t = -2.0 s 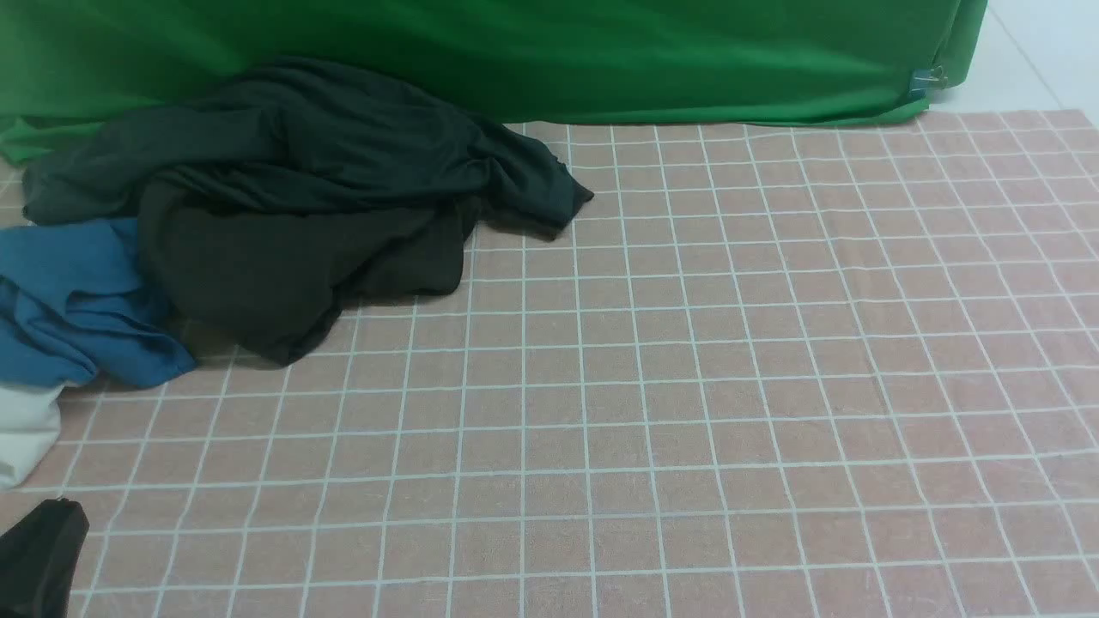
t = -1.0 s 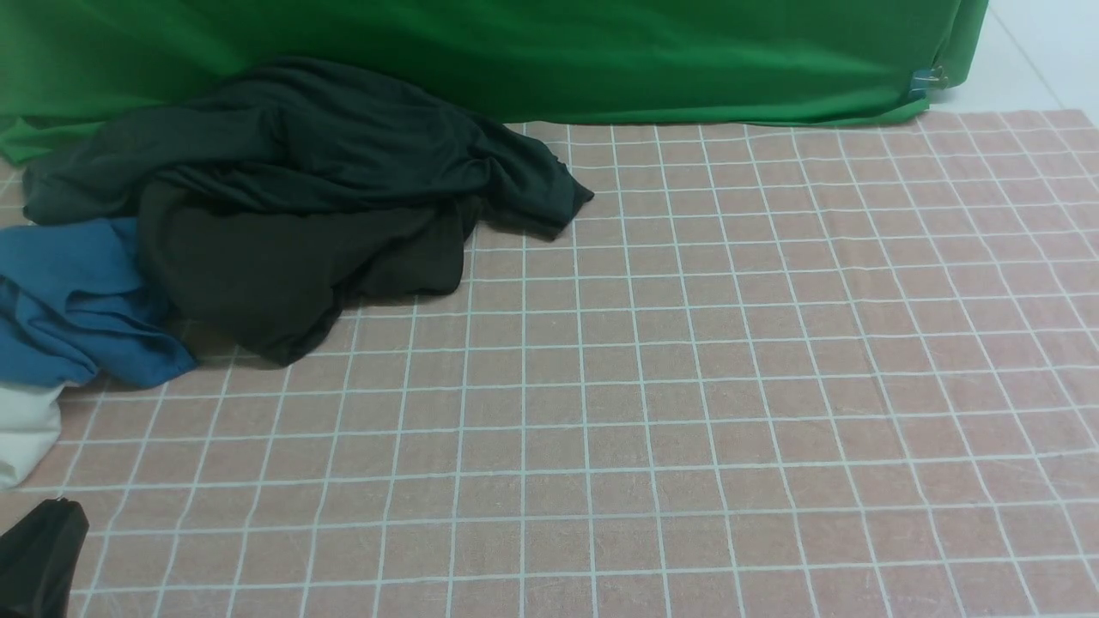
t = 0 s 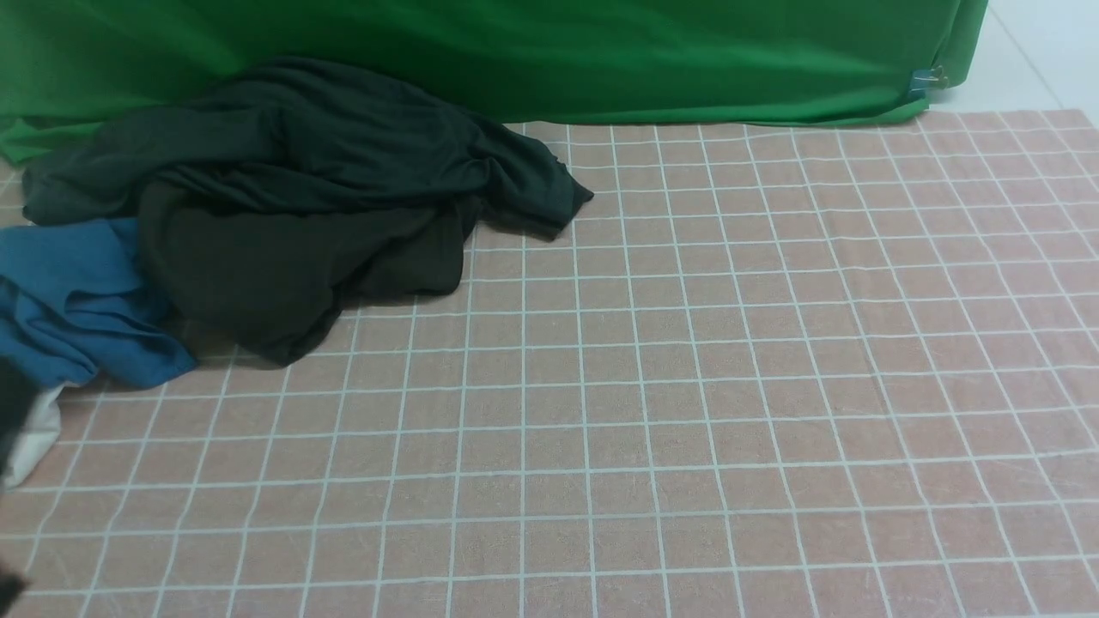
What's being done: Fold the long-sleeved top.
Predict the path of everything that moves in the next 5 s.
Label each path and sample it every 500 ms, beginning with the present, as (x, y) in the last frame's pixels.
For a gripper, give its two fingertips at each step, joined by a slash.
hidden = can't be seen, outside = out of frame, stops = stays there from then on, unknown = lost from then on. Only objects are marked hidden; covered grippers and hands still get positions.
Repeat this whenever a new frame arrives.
dark teal-grey garment: (283, 146) (283, 146) (283, 146) (283, 146) (283, 146) (283, 149) (274, 137) (155, 158) (9, 189) (20, 206) (45, 220)
robot's left gripper: outside (226, 335)/(229, 335) (303, 306)/(306, 307) (343, 223)/(345, 224) (369, 120)/(377, 126) (391, 151)/(430, 200) (389, 163)/(392, 167) outside outside outside (1, 85)/(92, 90)
robot's right gripper: outside outside outside (1071, 396)/(1095, 382) (934, 372)/(961, 348) (933, 380)/(962, 353) stops

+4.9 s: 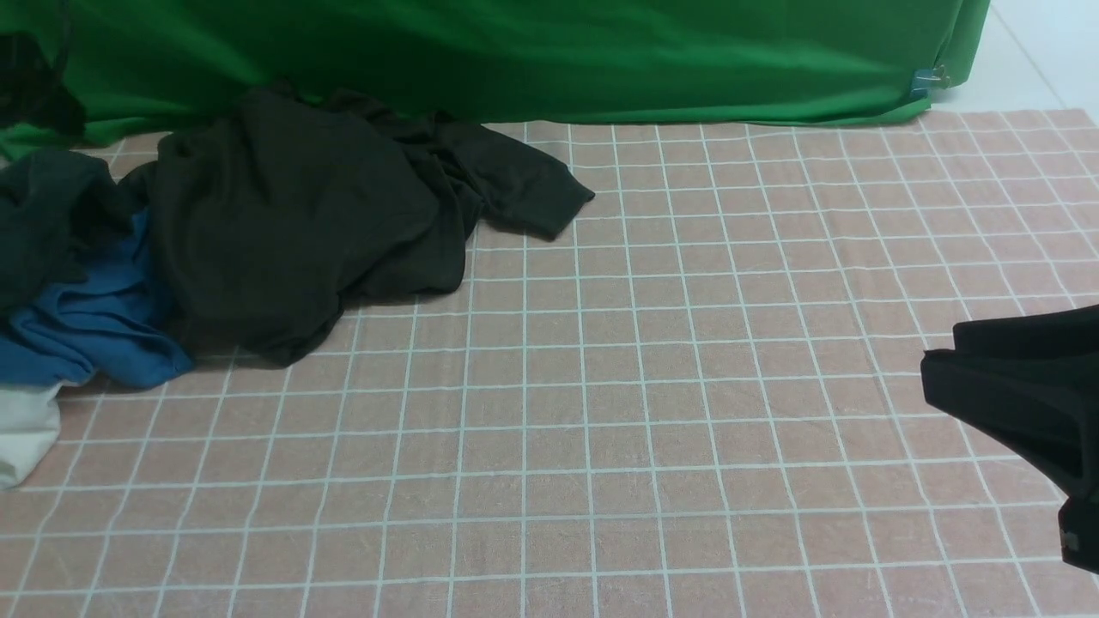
black long-sleeved top: (326, 220) (326, 220) (317, 203) (332, 185) (434, 219) (445, 422) (332, 429) (320, 429) stops
robot's left gripper: outside/(75, 116) (315, 137)/(340, 151) (338, 249)/(385, 284) (310, 100)/(321, 108) outside (379, 279)/(391, 291) (103, 336)/(131, 337) (123, 292)/(210, 310) (372, 564)/(401, 616) (336, 517)/(368, 587) (326, 544)/(328, 547)
robot's right gripper: (933, 381)/(962, 352) (933, 382)/(963, 351) (933, 376)/(963, 349) (933, 393)/(962, 368) (949, 262)/(982, 240) (921, 361)/(953, 337) (887, 391)/(917, 367) stops

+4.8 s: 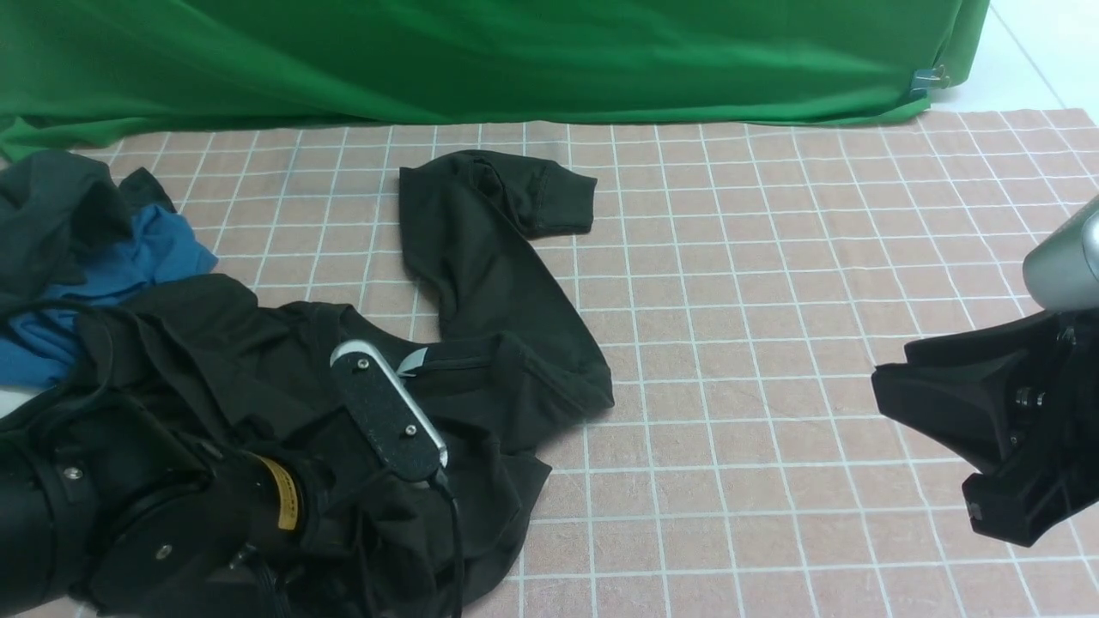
black long-sleeved top: (318, 429) (313, 428) (309, 427) (306, 426) (306, 426) (306, 426) (306, 423) (480, 315) (588, 260) (644, 362) (688, 449)
robot's left gripper: (367, 533)/(372, 541) (180, 426)/(182, 429) (103, 511)/(106, 515) (119, 563)/(121, 567) (134, 576)/(137, 580) (135, 576)/(138, 579) (144, 560)/(147, 564) (154, 388)/(157, 392) outside (132, 306)/(135, 310) (136, 497)/(138, 500)
robot's right gripper: (886, 392)/(917, 367) (807, 360)/(837, 338) (589, 361)/(625, 322) (607, 381)/(641, 326) (598, 379)/(627, 326) (526, 381)/(556, 323) (545, 437)/(548, 428) (690, 135)/(695, 131) outside (1061, 62)/(1070, 59) (862, 144)/(905, 127)

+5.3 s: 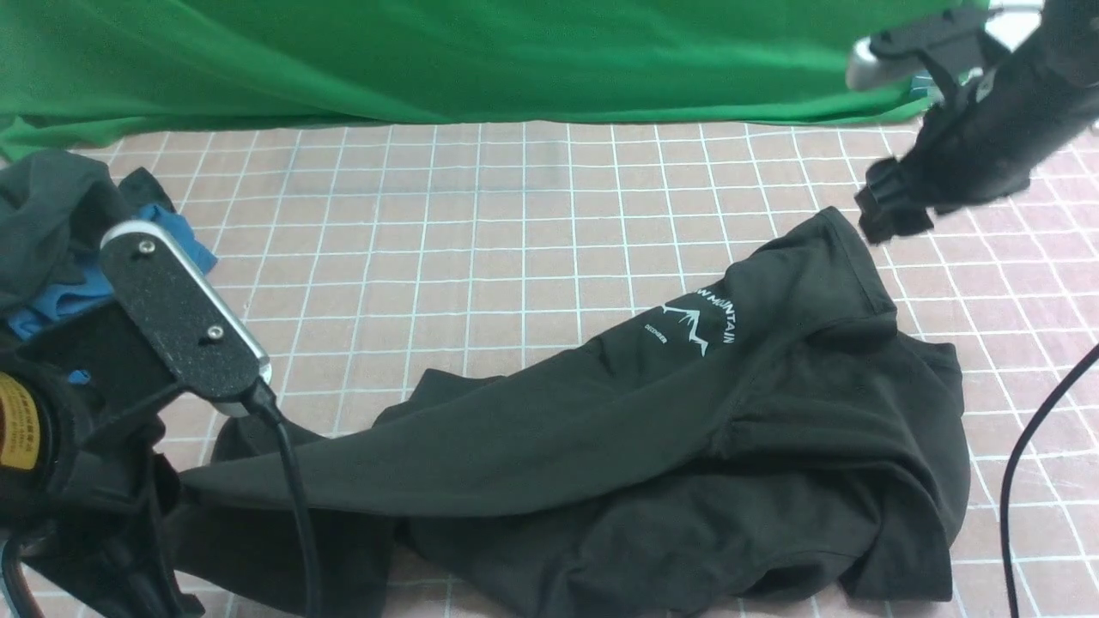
black long-sleeved top: (670, 463) (670, 463) (670, 462) (632, 386) (570, 226) (627, 238) (674, 196) (694, 53) (704, 238) (675, 419) (690, 386)
robot's left gripper: (169, 500)/(171, 504) (204, 488)/(206, 491) (211, 493)/(213, 497) (150, 310)/(153, 313) outside outside outside outside (80, 131)/(84, 134) (94, 493)/(97, 495) (142, 442)/(145, 444)
robot's right gripper: (871, 231)/(932, 210) (837, 317)/(892, 325) (836, 320)/(876, 326) (930, 170)/(934, 170) outside outside outside outside outside outside (1001, 115)/(1027, 116)

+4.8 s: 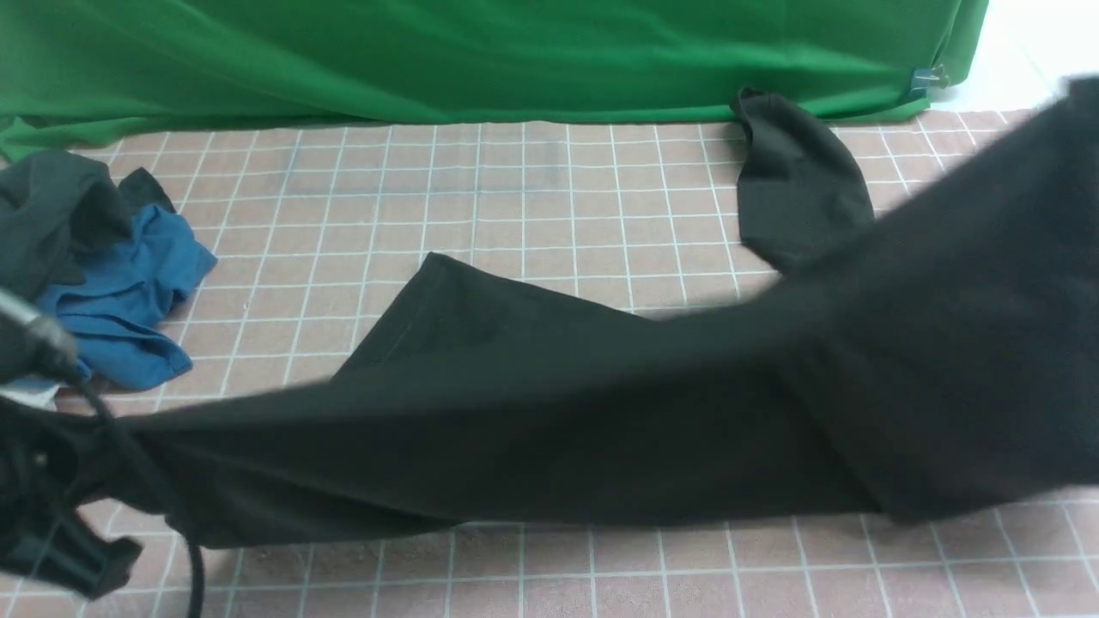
black long-sleeved top: (704, 381) (661, 395) (661, 395) (661, 395) (661, 395) (613, 453) (605, 472) (610, 477) (610, 477) (610, 477) (624, 462)
robot's left gripper: (114, 446)/(117, 448) (158, 437)/(161, 438) (165, 432)/(168, 434) (167, 435)/(170, 437) (167, 438)/(171, 440) (159, 431)/(162, 432) (155, 427)/(158, 428) (150, 428)/(153, 430) (152, 425)/(155, 426) (155, 420)/(158, 422) (155, 409)/(158, 411)
robot's right gripper: (1071, 115)/(1079, 116) (879, 299)/(942, 286) (830, 510)/(875, 469) (893, 521)/(915, 503) (905, 508)/(910, 503) outside (953, 569)/(961, 563) outside/(923, 557) (946, 430)/(1031, 445) (861, 420)/(934, 429) (855, 263)/(861, 262)

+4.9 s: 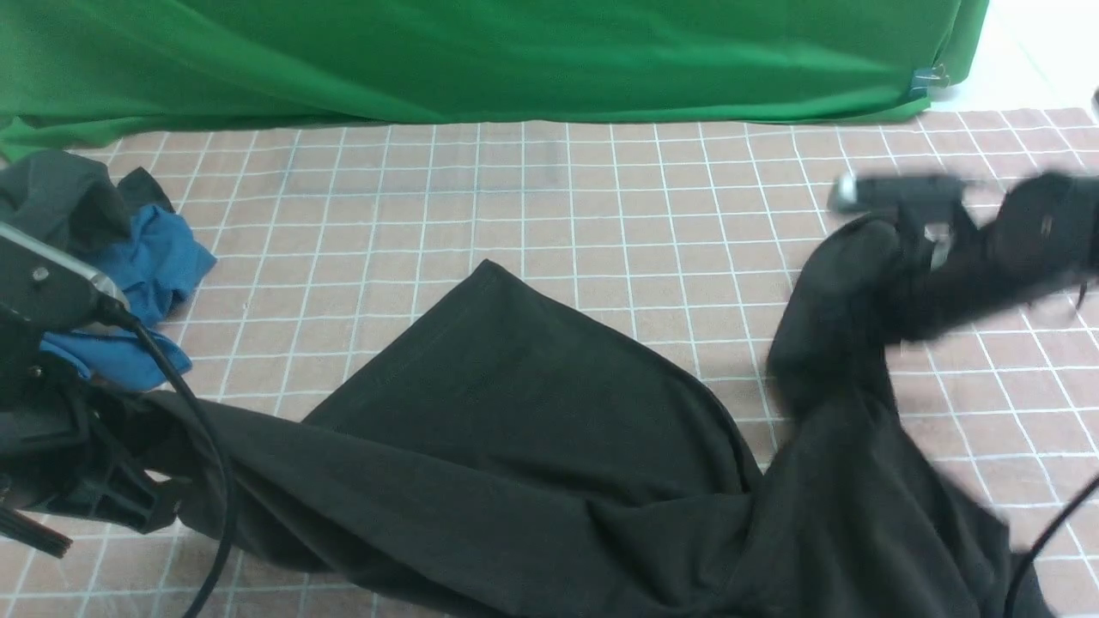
black long-sleeved top: (618, 472) (647, 422) (670, 381) (670, 381) (670, 381) (661, 379) (663, 386) (670, 395) stops
robot's left gripper: (155, 416)/(158, 418) (206, 406)/(209, 408) (209, 412)/(211, 414) (210, 407)/(213, 410) (216, 405)/(218, 407) (216, 406)/(219, 408) (209, 405)/(212, 407) stops
robot's right gripper: (846, 344)/(854, 343) (924, 37)/(931, 37) (902, 149)/(963, 145) (838, 478)/(900, 431) (891, 450)/(920, 430) (942, 360)/(956, 350) outside (1003, 507)/(1020, 494) (852, 574)/(904, 515) (873, 575)/(909, 529) (926, 558)/(971, 503)

